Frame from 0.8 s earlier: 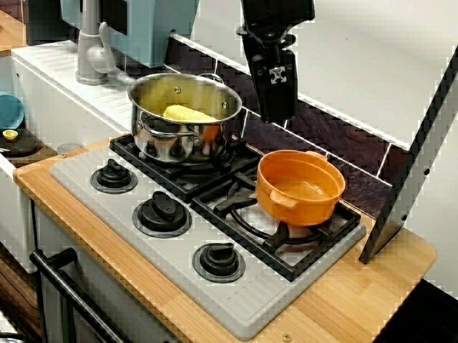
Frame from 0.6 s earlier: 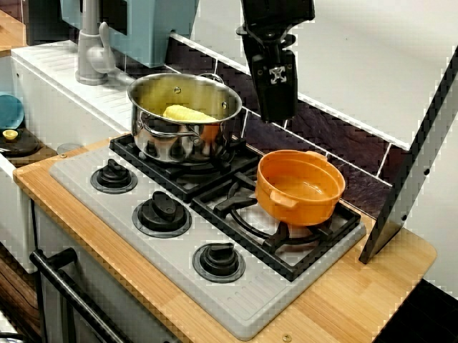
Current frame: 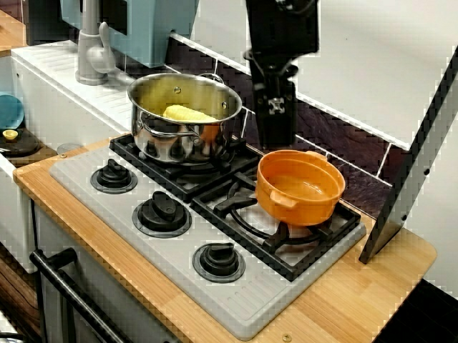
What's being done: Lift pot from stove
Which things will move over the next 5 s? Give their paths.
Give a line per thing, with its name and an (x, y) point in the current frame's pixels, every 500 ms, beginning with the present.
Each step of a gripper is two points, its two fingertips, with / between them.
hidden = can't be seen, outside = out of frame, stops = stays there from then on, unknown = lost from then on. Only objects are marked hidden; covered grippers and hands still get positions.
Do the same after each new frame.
orange pot: (300, 188) (300, 188) (300, 188) (300, 188) (300, 188) (300, 188) (300, 188) (300, 188) (300, 188) (295, 183) (288, 175)
black robot gripper: (278, 146)/(276, 129) (265, 166)/(283, 139) (238, 157)/(273, 138) (222, 150)/(264, 135) (224, 157)/(265, 137) (237, 156)/(279, 142) (247, 154)/(293, 148) (239, 168)/(286, 165) (237, 180)/(281, 175) (240, 184)/(272, 178) (244, 185)/(262, 178)

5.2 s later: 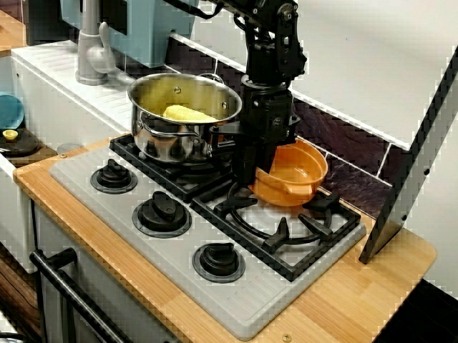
orange pot: (286, 171) (289, 166) (292, 160) (293, 151) (293, 140) (292, 129) (292, 118) (293, 108) (294, 103) (292, 97) (296, 84)
black robot gripper: (245, 185)/(261, 179) (250, 175)/(266, 169) (255, 165)/(271, 159) (256, 154)/(273, 148) (255, 141)/(272, 136) (254, 129)/(270, 124) (253, 117)/(270, 113) (254, 107)/(271, 103) (255, 102)/(272, 98) (252, 96)/(269, 92) (255, 83)/(272, 79)

